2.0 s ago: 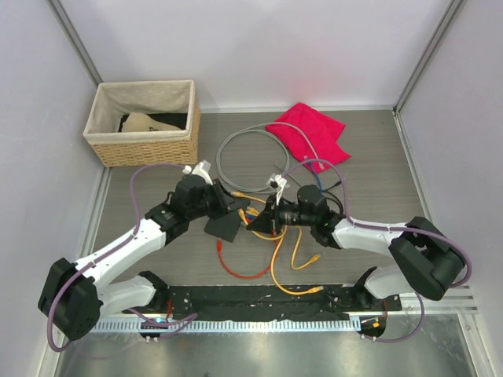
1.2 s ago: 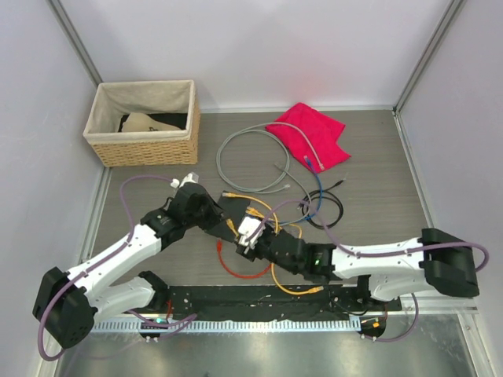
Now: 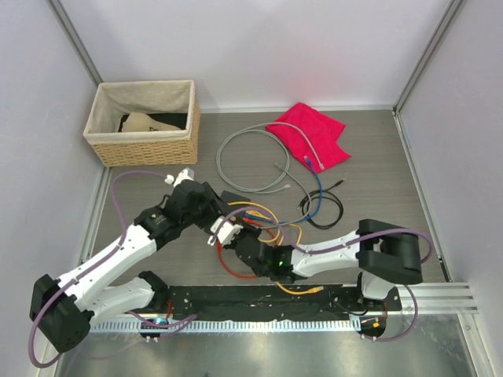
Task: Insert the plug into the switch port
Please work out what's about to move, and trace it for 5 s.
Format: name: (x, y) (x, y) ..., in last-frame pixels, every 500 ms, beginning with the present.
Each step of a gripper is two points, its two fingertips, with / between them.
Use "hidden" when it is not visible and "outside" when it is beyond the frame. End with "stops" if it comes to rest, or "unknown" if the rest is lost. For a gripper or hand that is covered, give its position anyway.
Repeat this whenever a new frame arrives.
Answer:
yellow ethernet cable: (255, 221) (297, 189) (281, 200) (279, 203) (276, 207) (273, 211) stops
robot's left gripper: (218, 214)/(229, 207) (196, 208)/(214, 198) (197, 216)/(216, 208) (197, 217)/(217, 210) (206, 219)/(222, 215) (210, 216)/(226, 212) (212, 213)/(229, 210) (213, 212)/(229, 210) (213, 211)/(229, 209) (214, 210)/(229, 208) (212, 207)/(226, 206)
robot's right gripper: (235, 219)/(237, 217) (299, 158)/(302, 156) (274, 182)/(276, 180) (250, 229)/(251, 227) (245, 232)/(246, 230) (244, 234)/(245, 232) (246, 230)/(247, 228) (244, 230)/(246, 228) (242, 230)/(244, 228) (241, 228)/(243, 226) (238, 227)/(241, 224)

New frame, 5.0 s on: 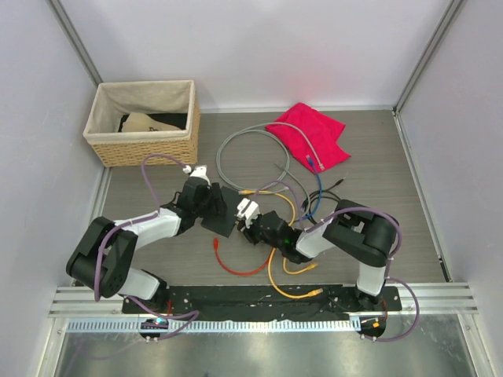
robot's right gripper: (238, 227)/(241, 224) (236, 231)/(243, 222) (239, 232)/(248, 221) (242, 222)/(249, 214) (243, 232)/(247, 223) (246, 227)/(249, 221) (248, 225)/(249, 225) (253, 227)/(254, 226) (250, 226)/(251, 225) stops

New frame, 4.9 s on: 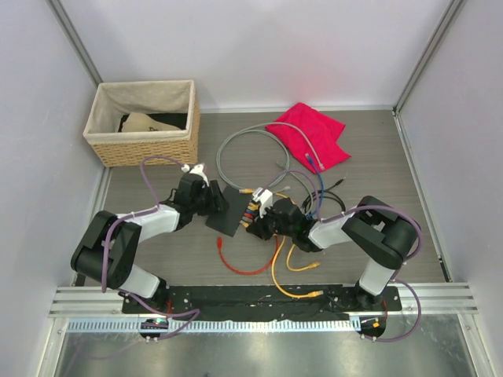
black network switch: (229, 211) (230, 210) (230, 210) (228, 209) (228, 209) (227, 209) (229, 210) (248, 208) (259, 212) (248, 212) (218, 215)
yellow ethernet cable: (274, 210) (274, 210) (273, 210) (272, 210) (272, 210) (272, 210) (274, 209) (290, 202) (299, 203) (291, 203) (268, 210)
red ethernet cable: (249, 247) (249, 247) (246, 247) (245, 247) (245, 247) (245, 247) (250, 245) (275, 236) (290, 235) (281, 234) (247, 243)
yellow ethernet cable: (281, 255) (281, 255) (281, 255) (281, 255) (281, 255) (281, 255) (283, 252) (297, 236) (319, 243) (311, 243) (280, 251)
yellow ethernet cable: (288, 238) (288, 238) (288, 238) (288, 238) (288, 238) (288, 238) (290, 236) (309, 221) (324, 227) (318, 227) (284, 237)
blue ethernet cable: (299, 197) (299, 197) (299, 197) (299, 197) (299, 197) (299, 197) (300, 196) (313, 190) (322, 188) (315, 189) (292, 201)
short grey ethernet cable: (289, 200) (289, 200) (289, 200) (289, 200) (289, 200) (289, 200) (292, 200) (310, 195) (318, 193) (313, 194) (289, 203)
robot's left gripper: (216, 207)/(228, 205) (219, 206)/(231, 204) (219, 205)/(230, 202) (217, 206)/(230, 203) (218, 205)/(231, 203) (217, 206)/(230, 204) (215, 206)/(228, 204) (205, 218)/(225, 214) (198, 215)/(221, 210) (192, 206)/(219, 203) (177, 204)/(206, 201)
robot's right gripper: (248, 228)/(249, 227) (249, 227)/(250, 226) (245, 226)/(246, 225) (243, 224)/(244, 223) (243, 224)/(243, 223) (243, 224)/(244, 223) (243, 227)/(247, 223) (259, 210)/(273, 199) (268, 218)/(283, 208) (253, 220)/(267, 211) (232, 215)/(246, 204)

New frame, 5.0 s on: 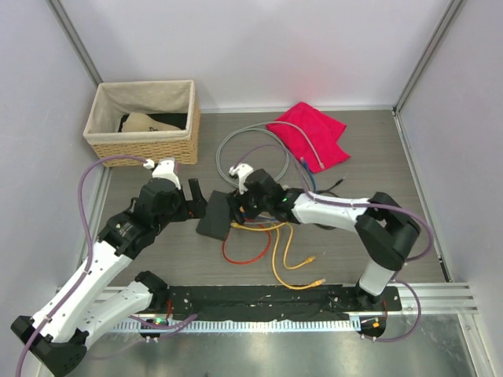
coiled black cable: (325, 207) (325, 207) (325, 207) (339, 210) (316, 209) (298, 212) (289, 220) (286, 221) (284, 221) (285, 220) (286, 217)
robot's left gripper: (177, 204)/(206, 201) (175, 206)/(203, 203) (173, 208)/(201, 204) (173, 208)/(201, 204) (177, 210)/(204, 205) (198, 212)/(220, 208) (222, 209)/(240, 203) (238, 207)/(246, 204) (243, 207)/(245, 206) (243, 211)/(244, 209) (242, 211)/(244, 210)
robot's right gripper: (232, 215)/(246, 204) (324, 189)/(342, 192) (325, 186)/(339, 190) (345, 182)/(345, 182) (320, 147)/(320, 147) (270, 200)/(270, 200) (256, 215)/(256, 215) (251, 218)/(251, 218) (251, 220)/(252, 219) (246, 227)/(252, 214) (244, 221)/(248, 213)

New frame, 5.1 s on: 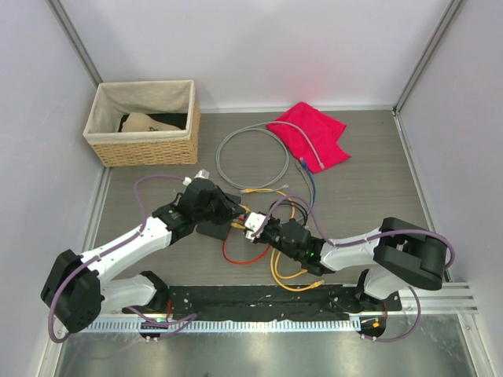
coiled black cable: (286, 217) (285, 216) (282, 218) (278, 221) (276, 222) (276, 221) (277, 221) (276, 221) (277, 220) stops
robot's left gripper: (242, 211)/(244, 210) (241, 212)/(243, 210) (203, 209)/(225, 199) (196, 220)/(217, 213) (201, 218)/(219, 213) (201, 220)/(220, 214) (213, 212)/(225, 206) (230, 213)/(236, 209) (235, 211)/(236, 211) (232, 212)/(233, 211) (231, 213)/(232, 212)
robot's right gripper: (244, 220)/(248, 213) (245, 218)/(246, 216) (235, 224)/(236, 222) (238, 235)/(239, 233) (236, 234)/(237, 232) (238, 234)/(239, 232) (236, 228)/(237, 226) (235, 225)/(236, 223) (235, 225)/(236, 223) (240, 227)/(244, 218) (234, 222)/(238, 213)

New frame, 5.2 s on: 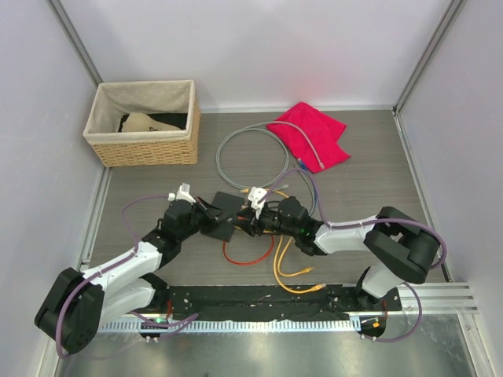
robot's left gripper: (231, 213)/(231, 212) (231, 213)/(231, 212) (220, 212)/(232, 203) (200, 220)/(222, 213) (203, 218)/(223, 212) (206, 219)/(224, 213) (207, 219)/(224, 214) (207, 220)/(225, 214) (209, 220)/(225, 215) (210, 220)/(227, 216) (213, 218)/(230, 214)
robot's right gripper: (233, 222)/(237, 214) (232, 221)/(233, 218) (237, 226)/(237, 226) (240, 232)/(241, 231) (240, 230)/(240, 230) (240, 229)/(240, 229) (239, 230)/(239, 230) (239, 229)/(240, 229) stops

